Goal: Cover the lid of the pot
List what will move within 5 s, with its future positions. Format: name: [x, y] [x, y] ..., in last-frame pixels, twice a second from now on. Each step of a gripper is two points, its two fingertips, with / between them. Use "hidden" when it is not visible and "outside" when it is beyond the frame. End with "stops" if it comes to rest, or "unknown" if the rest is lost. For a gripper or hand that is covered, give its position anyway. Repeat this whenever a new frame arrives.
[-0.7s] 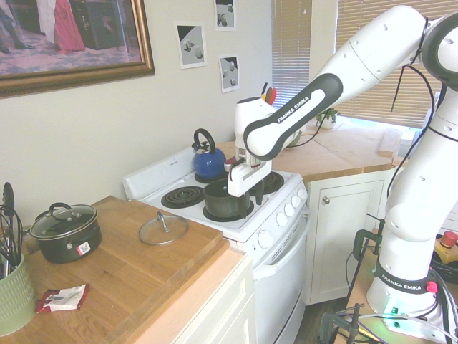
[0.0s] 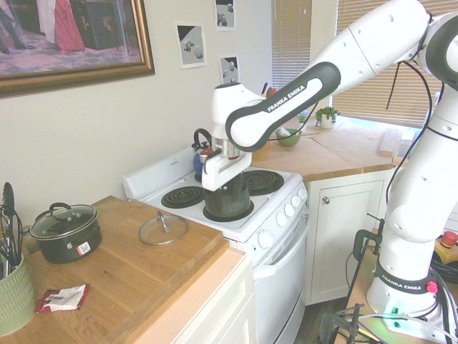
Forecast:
small glass lid with metal handle: [163, 229] [163, 229] [163, 229] [163, 229] [163, 229] [163, 229] [160, 232] [164, 218] [171, 196] [193, 180] [214, 179]
robot gripper: [218, 211]/[237, 197] [190, 215]/[213, 204] [163, 219]/[189, 210] [145, 223]/[172, 216] [146, 227]/[169, 220] [156, 222]/[169, 218] [157, 224]/[162, 223] [161, 210]/[165, 209] [167, 188]/[171, 187] [190, 170]/[194, 170] [211, 170]/[215, 169]

